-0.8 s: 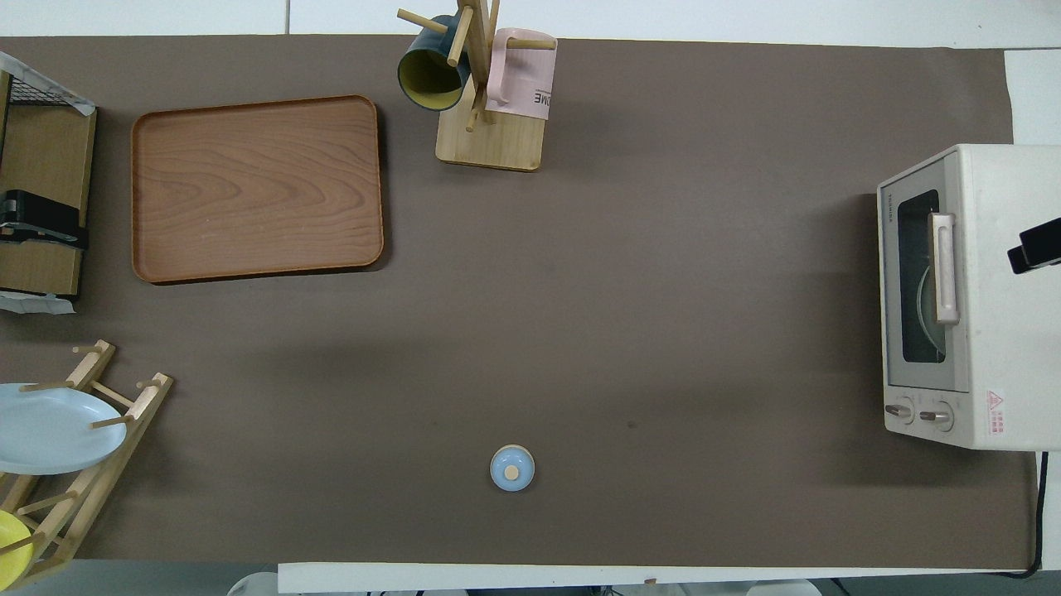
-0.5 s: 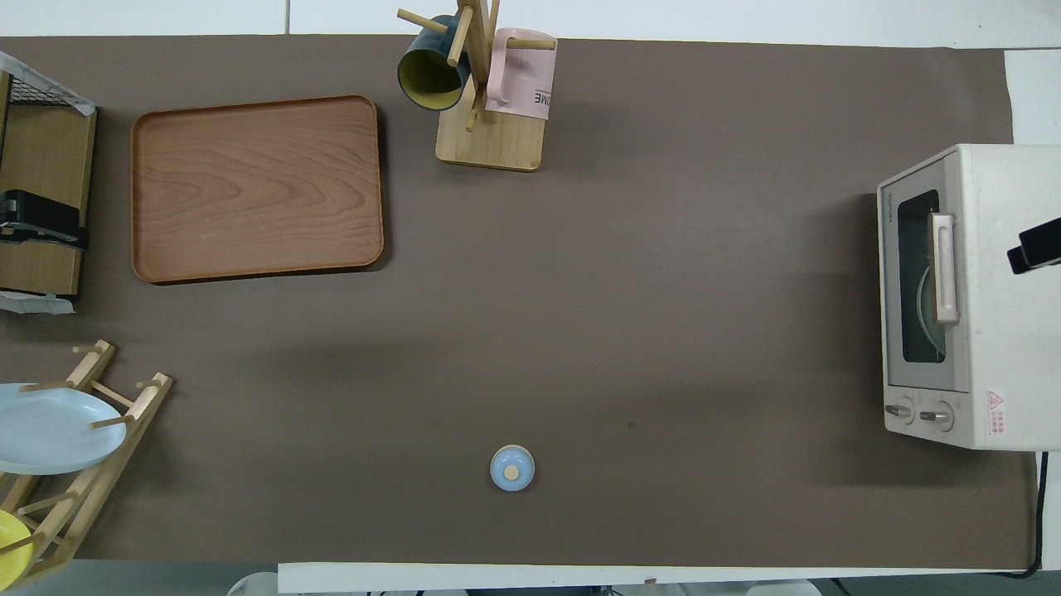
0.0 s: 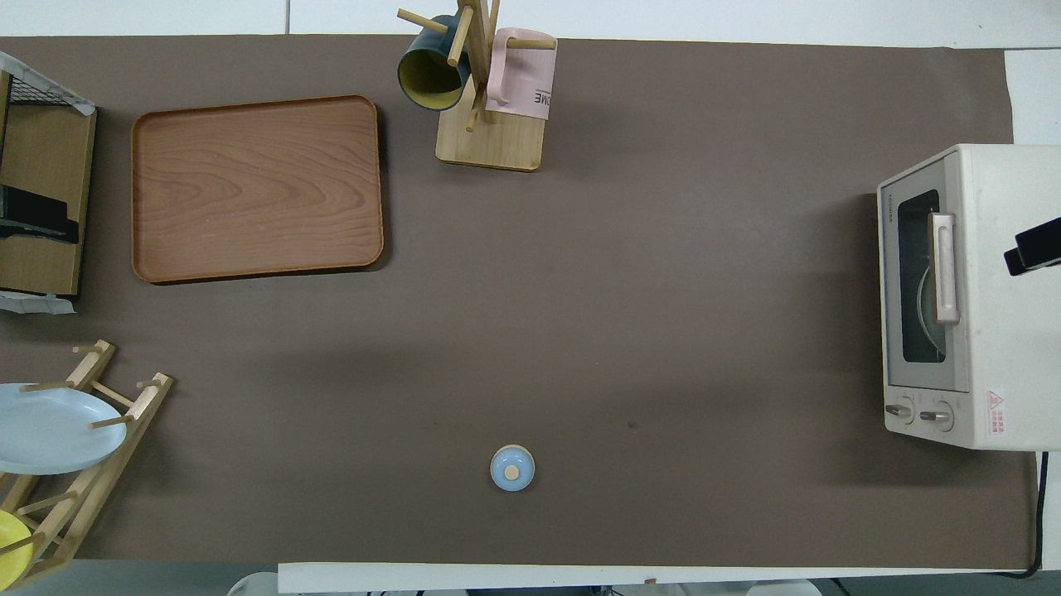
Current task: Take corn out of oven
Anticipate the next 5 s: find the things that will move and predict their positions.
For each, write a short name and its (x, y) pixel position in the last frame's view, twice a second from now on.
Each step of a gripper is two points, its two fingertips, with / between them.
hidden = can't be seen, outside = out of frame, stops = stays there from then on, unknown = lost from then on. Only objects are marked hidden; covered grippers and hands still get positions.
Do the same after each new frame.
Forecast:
toaster oven door: (922, 273) (922, 273) (922, 273) (920, 273) (915, 273) (852, 280) (833, 285) stops
robot's right gripper: outside/(1018, 263) (1025, 236)/(998, 242) (974, 246)/(973, 246) (947, 260)/(946, 260) (926, 261)/(925, 261) (790, 252)/(790, 252) (769, 256)/(767, 257) (751, 242)/(712, 248) (848, 260)/(803, 261) (859, 278)/(814, 278) (865, 290)/(820, 289)

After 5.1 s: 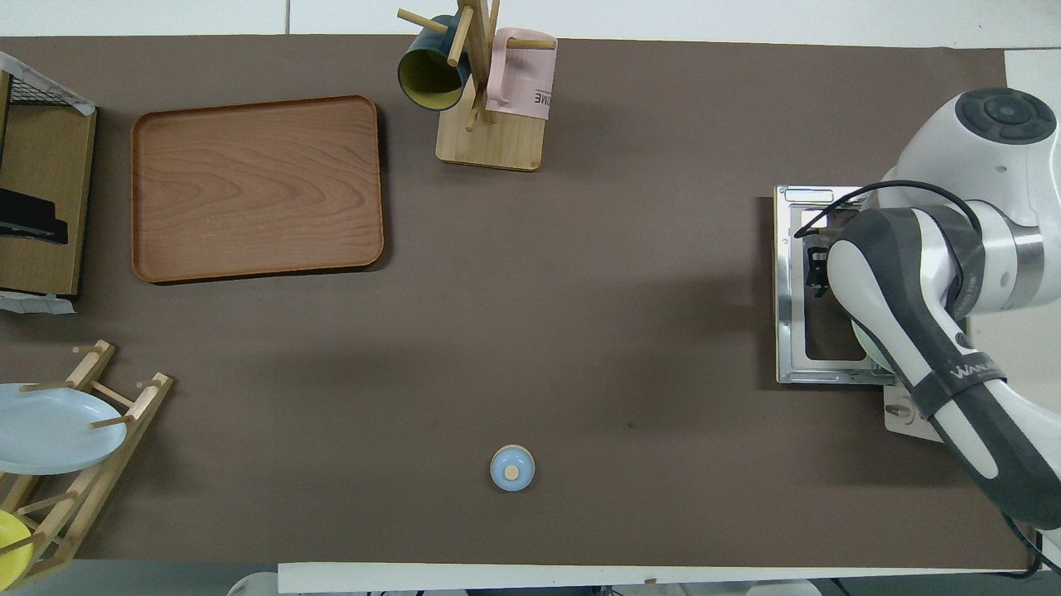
toaster oven door: (832, 285) (832, 285) (832, 285) (832, 285) (832, 285) (832, 285) (832, 285) (832, 285) (840, 283) (887, 276) (919, 273)
light green plate: (913, 310) (913, 310) hidden (618, 297) (486, 313) stops
yellow corn cob: hidden hidden hidden (619, 303) (484, 311) (484, 311) (484, 311) (483, 303) (434, 278) (271, 205) (273, 194)
robot's left gripper: (51, 232)/outside (51, 232)/outside (51, 232)/outside (51, 232)/outside (46, 241)/outside (205, 250)/(128, 274) (442, 261)/(394, 303) (490, 280)/(452, 316) (447, 245)/(420, 269) (267, 180)/(235, 196) (281, 156)/(230, 177)
robot's right gripper: (866, 292)/(821, 292) (871, 304)/(847, 306) (807, 289)/(805, 289) (546, 304)/(544, 304) (436, 307)/(423, 306) (525, 247)/(458, 239) (729, 256)/(687, 256) (761, 288)/(760, 288) (772, 293)/(772, 293) (839, 281)/(838, 281) (958, 271)/(933, 276)

